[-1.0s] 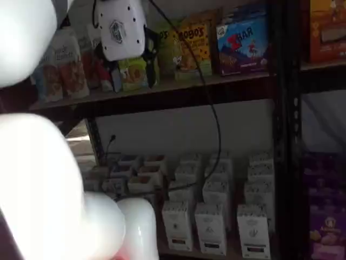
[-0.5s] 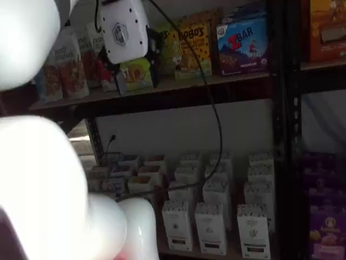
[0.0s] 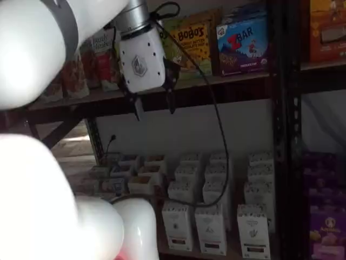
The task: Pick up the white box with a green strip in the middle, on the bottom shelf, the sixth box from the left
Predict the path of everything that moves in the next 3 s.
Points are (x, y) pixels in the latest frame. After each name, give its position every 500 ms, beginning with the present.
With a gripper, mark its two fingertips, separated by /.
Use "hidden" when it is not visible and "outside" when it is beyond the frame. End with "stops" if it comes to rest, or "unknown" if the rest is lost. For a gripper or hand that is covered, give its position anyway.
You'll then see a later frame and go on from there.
gripper: (142, 114)/(172, 107) (158, 149)/(186, 146) (170, 182)/(196, 180) (183, 207)/(208, 206) (194, 215)/(219, 213) (201, 216)/(225, 214) (210, 214)/(233, 213)

